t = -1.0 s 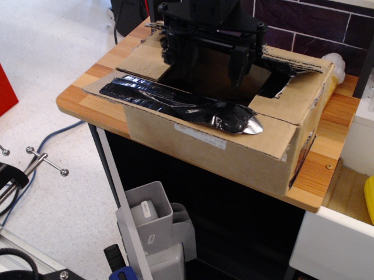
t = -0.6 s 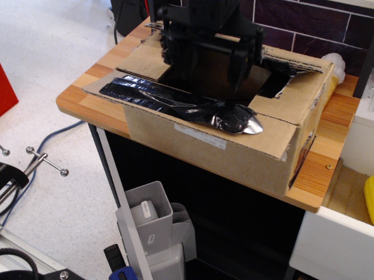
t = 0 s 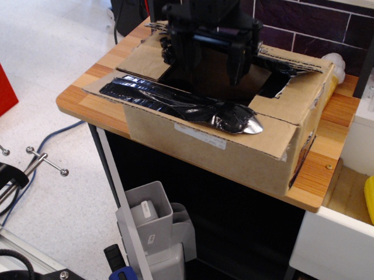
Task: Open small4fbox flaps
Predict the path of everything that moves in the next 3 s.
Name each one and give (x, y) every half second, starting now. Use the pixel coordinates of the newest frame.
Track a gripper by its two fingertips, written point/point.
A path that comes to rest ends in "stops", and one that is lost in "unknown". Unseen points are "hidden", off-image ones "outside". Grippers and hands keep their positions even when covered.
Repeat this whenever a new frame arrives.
cardboard box with taped flaps: (221, 105) (221, 102) (223, 98) (224, 95) (224, 95) (223, 98) (222, 101)
black robot gripper: (189, 72)/(234, 85) (187, 50)/(230, 63) (189, 29)/(231, 44) (200, 15)/(240, 30) (215, 11)/(254, 23) (219, 19)/(258, 28) (221, 24)/(258, 32)

